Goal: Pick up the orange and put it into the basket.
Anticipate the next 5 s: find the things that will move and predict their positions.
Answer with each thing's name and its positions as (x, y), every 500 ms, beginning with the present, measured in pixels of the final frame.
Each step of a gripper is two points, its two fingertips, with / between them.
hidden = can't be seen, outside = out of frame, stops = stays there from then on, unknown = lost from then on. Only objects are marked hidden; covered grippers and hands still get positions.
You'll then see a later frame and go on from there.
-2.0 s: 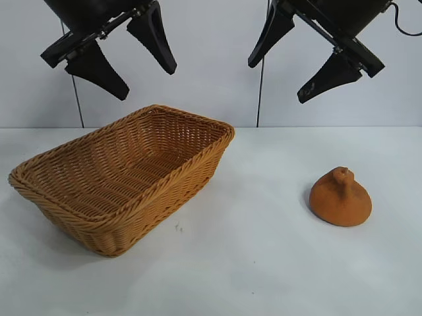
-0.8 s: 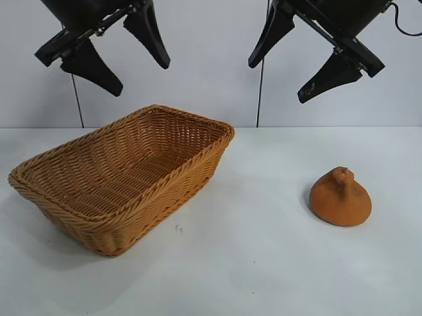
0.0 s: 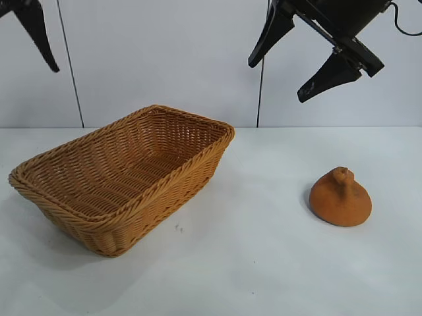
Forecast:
brown wicker basket: (123, 178) (123, 178) (123, 179) (129, 178) (166, 144) (190, 178) (194, 192) stops
left gripper: (3, 98)/(57, 72) (7, 208)/(63, 162) (32, 232)/(76, 192) (52, 222)/(60, 200) (73, 148)/(81, 145) (102, 166)/(109, 167) (100, 183)/(120, 181) (57, 160)/(116, 152) (5, 93)/(53, 97) (0, 83)/(11, 86) outside

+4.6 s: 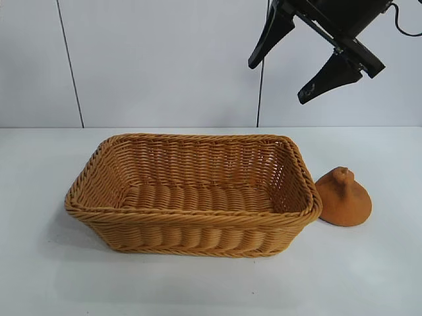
soft orange with knobbed top: (340, 199) (340, 199) (340, 199) (340, 199) (340, 199) (340, 192) (339, 182) (338, 119) (302, 71) (211, 118) (203, 189)
right gripper: (251, 68)/(301, 103) (250, 67)/(300, 103) (251, 66)/(302, 101) (280, 73)/(335, 97) (329, 106)/(389, 115) (327, 143)/(369, 147) (336, 162)/(354, 159) (334, 107)/(351, 101) (296, 61)/(318, 50) (205, 107)/(224, 96) (193, 176)/(220, 170)

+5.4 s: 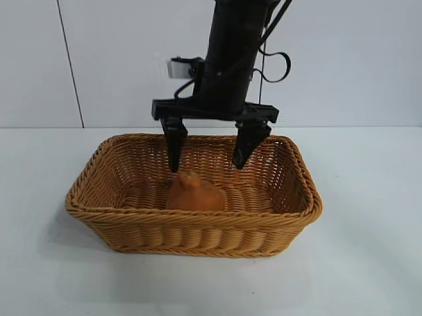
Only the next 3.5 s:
right gripper: (174, 171)/(238, 168) (193, 51)/(260, 48) (289, 30)/(355, 29) (349, 27)/(416, 32) outside outside outside outside

